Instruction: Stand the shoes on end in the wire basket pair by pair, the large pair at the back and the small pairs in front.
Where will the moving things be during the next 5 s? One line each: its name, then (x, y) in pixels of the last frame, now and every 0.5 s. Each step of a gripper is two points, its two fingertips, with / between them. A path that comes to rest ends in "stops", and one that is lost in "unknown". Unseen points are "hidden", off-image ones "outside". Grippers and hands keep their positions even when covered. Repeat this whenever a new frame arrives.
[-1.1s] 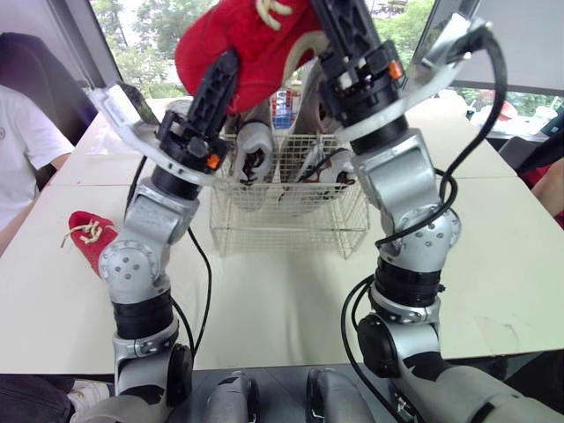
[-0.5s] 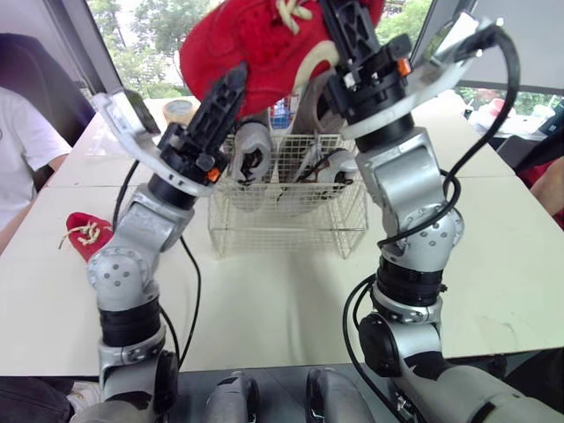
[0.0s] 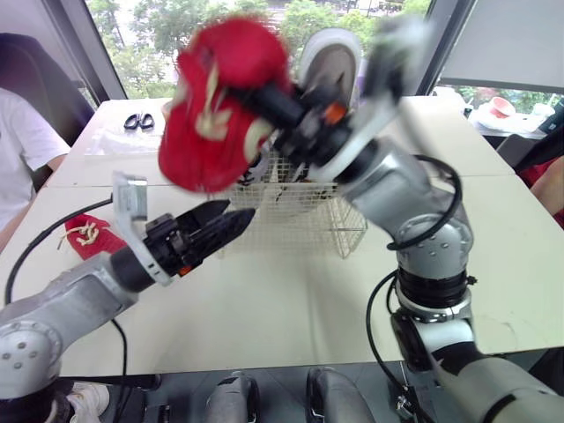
small red shoe: (225, 106) (308, 120) (391, 134) (381, 165) (345, 197) (308, 210) (308, 210) (308, 210) (318, 208) (333, 204) (346, 201)
left gripper: (256, 211)/(231, 202) (248, 228)/(221, 211) (240, 245)/(211, 221) (243, 260)/(217, 235) (246, 270)/(224, 247) (238, 263)/(215, 241) (236, 255)/(211, 231) (256, 252)/(232, 224) (270, 251)/(248, 222) (278, 252)/(258, 222) (283, 254)/(266, 224)
right gripper: (226, 91)/(240, 81) (310, 109)/(321, 97) (394, 128)/(403, 113) (384, 162)/(393, 139) (358, 188)/(366, 156) (351, 177)/(358, 137) (316, 218)/(321, 170) (296, 219)/(310, 178) (304, 211)/(321, 181) (329, 203)/(343, 185) (350, 198)/(368, 188)

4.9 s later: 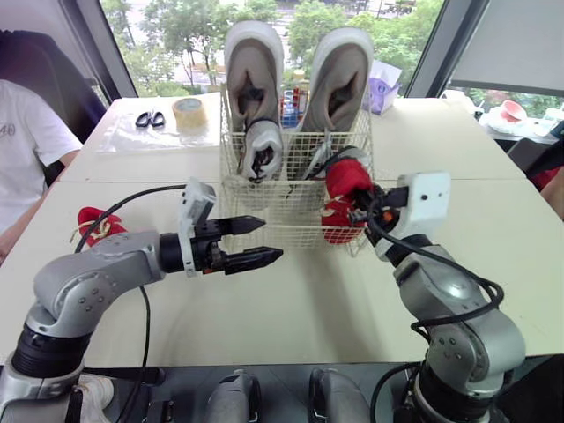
small red shoe: (345, 201) (347, 202) (347, 202) (349, 202) (351, 202) (352, 203) (352, 203) (354, 203) stops
small red shoe: (111, 241) (111, 241) (111, 241) (113, 241) (115, 241) (110, 238) (78, 221) (149, 203) (220, 185) (276, 173) (273, 187)
left gripper: (284, 252)/(266, 222) (282, 260)/(267, 230) (285, 269)/(273, 241) (222, 256)/(212, 234) (158, 243)/(151, 227) (105, 228)/(99, 218) (92, 206)/(81, 196) (154, 189)/(144, 179) (217, 172)/(206, 162) (267, 162)/(254, 150) (270, 176)/(241, 159)
right gripper: (349, 197)/(360, 189) (352, 202)/(400, 184) (376, 251)/(411, 218) (369, 274)/(386, 232) (362, 296)/(362, 247) (356, 312)/(342, 257) (358, 305)/(345, 251) (360, 303)/(349, 251) (363, 301)/(352, 252) stops

